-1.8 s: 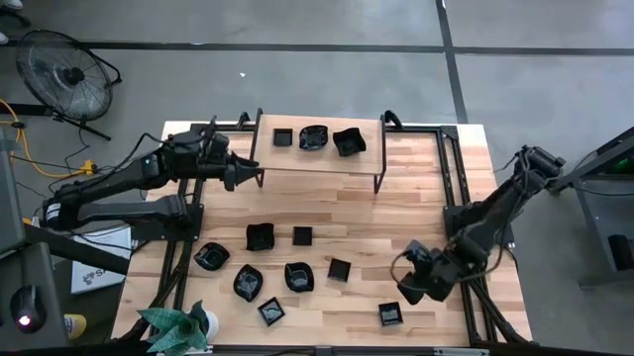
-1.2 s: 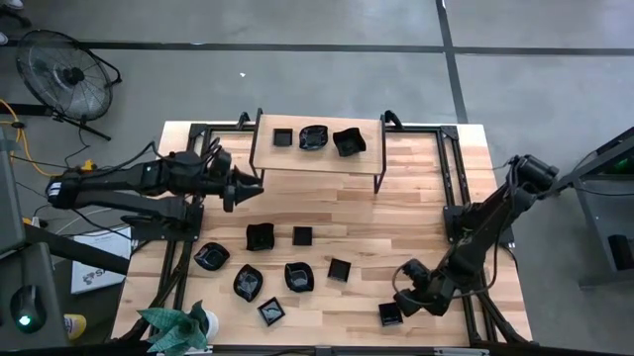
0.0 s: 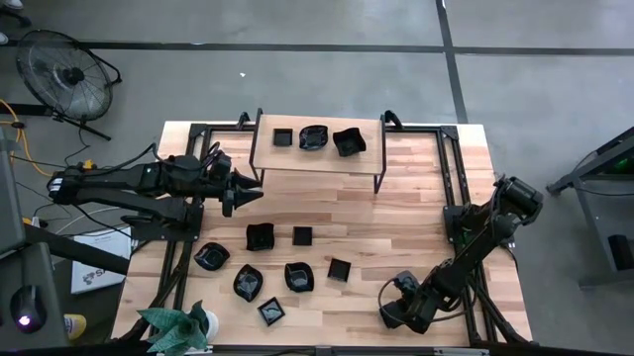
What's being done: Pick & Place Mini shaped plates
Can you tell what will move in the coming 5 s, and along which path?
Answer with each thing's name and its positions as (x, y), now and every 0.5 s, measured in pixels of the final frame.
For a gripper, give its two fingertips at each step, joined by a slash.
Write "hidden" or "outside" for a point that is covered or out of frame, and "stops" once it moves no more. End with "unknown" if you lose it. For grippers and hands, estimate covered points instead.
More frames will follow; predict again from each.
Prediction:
small black square plate: (390, 313) (373, 277) (356, 241) (339, 205) (336, 175) (334, 145) (328, 142) (321, 139) (318, 137) (317, 136) (313, 133)
robot's left gripper: (261, 184)/(262, 193) (261, 184)/(262, 192) (261, 178)/(263, 186) (274, 175)/(277, 184) (283, 158)/(291, 168) (288, 139)/(300, 149) (297, 128)/(311, 138) (299, 128)/(312, 138) (306, 133)/(310, 136) (309, 136)/(309, 136) (304, 133)/(305, 133)
robot's right gripper: (400, 315)/(401, 314) (396, 304)/(396, 304) (375, 260)/(375, 260) (347, 205)/(347, 205) (344, 158)/(344, 158) (342, 145)/(342, 145) (332, 133)/(332, 133) (329, 136)/(329, 136) (329, 136)/(329, 136) (329, 136)/(329, 136) (327, 141)/(333, 132)

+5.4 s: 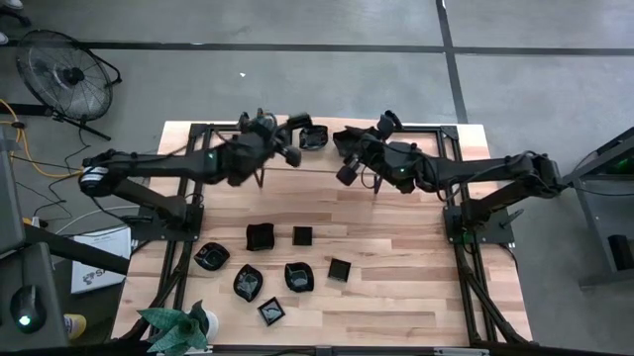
small black square plate: (299, 122) (286, 122) (283, 122) (280, 122) (278, 133) (279, 133) stops
robot's left gripper: (290, 122)/(290, 122) (278, 122)/(278, 122) (269, 124)/(269, 124) (268, 125)/(268, 125) (270, 134)/(270, 134) (272, 134)/(272, 134) (273, 134)/(273, 134) (275, 135)/(275, 135) (274, 135)/(274, 135) (272, 136)/(276, 134) (269, 132)/(274, 132)
robot's right gripper: (333, 139)/(343, 127) (337, 145)/(347, 133) (338, 146)/(347, 133) (338, 147)/(347, 135) (338, 149)/(347, 136) (337, 149)/(345, 136) (337, 149)/(345, 137) (337, 150)/(345, 137) stops

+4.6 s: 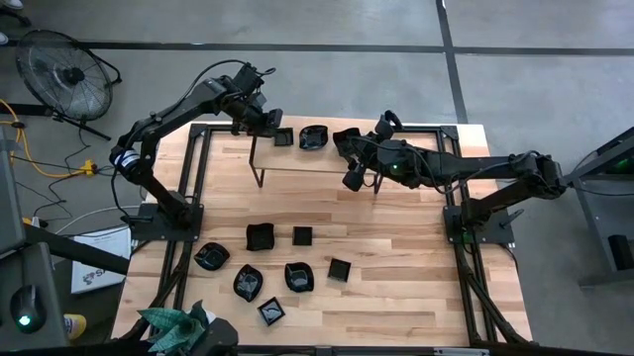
robot's left gripper: (272, 135)/(276, 134) (269, 132)/(274, 132) (270, 145)/(275, 147) (270, 178)/(273, 182) (256, 186)/(256, 190) (257, 195)/(256, 199) (257, 200)/(255, 204) stops
robot's right gripper: (338, 151)/(346, 138) (341, 154)/(348, 141) (349, 171)/(353, 158) (355, 181)/(359, 169) (362, 221)/(365, 210) (367, 238)/(373, 229) (370, 252)/(380, 247) (358, 268)/(369, 264) (347, 277)/(357, 274) (344, 274)/(352, 273) (342, 275)/(349, 273)

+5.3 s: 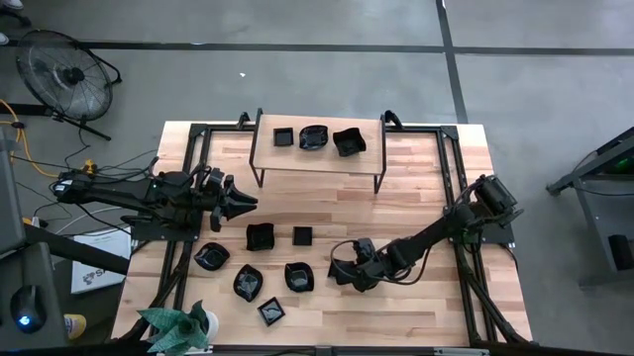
small black square plate: (339, 270) (341, 275) (340, 258) (334, 213) (328, 176) (323, 160) (322, 150) (322, 143) stops
robot's left gripper: (256, 201)/(255, 206) (256, 201)/(255, 206) (256, 201)/(255, 205) (258, 188)/(257, 193) (272, 177)/(273, 182) (284, 166)/(289, 175) (300, 148)/(312, 157) (308, 144)/(321, 152) (311, 143)/(317, 147) stops
robot's right gripper: (344, 274)/(348, 273) (347, 273)/(347, 273) (347, 258)/(347, 258) (344, 209)/(344, 209) (337, 171)/(337, 171) (331, 159)/(331, 159) (330, 146)/(330, 146) stops

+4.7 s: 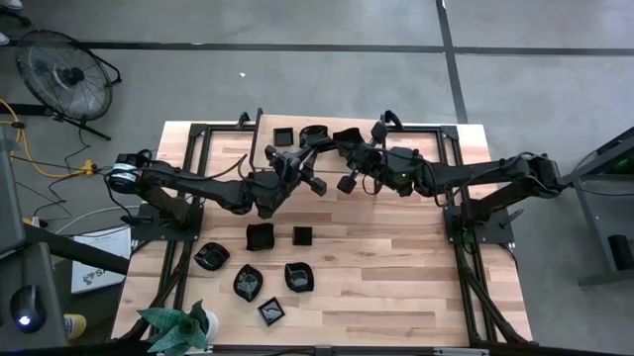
small black square plate: (322, 143) (322, 143) (322, 143) (313, 137) (288, 119) (278, 124) (279, 127) (281, 130) (281, 132) stops
robot's left gripper: (313, 145)/(317, 147) (313, 145)/(315, 146) (313, 146)/(313, 146) (305, 141)/(305, 141) (275, 122)/(275, 122) (270, 128)/(270, 128) (271, 124)/(271, 124) (276, 131)/(276, 131) stops
robot's right gripper: (333, 142)/(333, 142) (333, 142)/(333, 142) (332, 144)/(332, 144) (333, 148)/(339, 137) (360, 131)/(370, 119) (368, 125)/(378, 115) (369, 127)/(378, 116) (371, 128)/(380, 118) stops

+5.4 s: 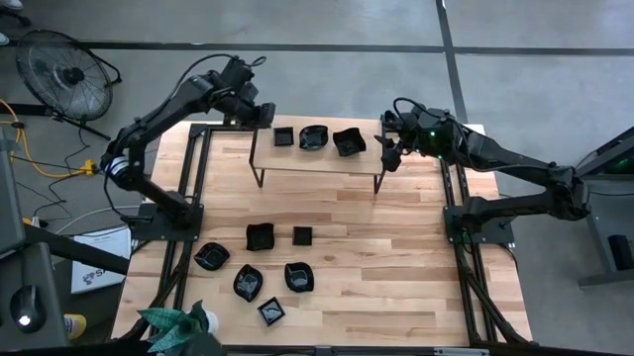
robot's left gripper: (267, 127)/(271, 126) (269, 129)/(272, 131) (258, 158)/(260, 161) (249, 181)/(249, 186) (244, 183)/(243, 187) stops
robot's right gripper: (373, 136)/(380, 125) (374, 147)/(382, 138) (367, 173)/(374, 165) (342, 212)/(352, 210) (317, 236)/(326, 235) (311, 234)/(320, 233) (304, 235)/(312, 234) (305, 234)/(314, 234) (298, 242)/(307, 241) (303, 239)/(311, 238) (305, 238)/(309, 238)

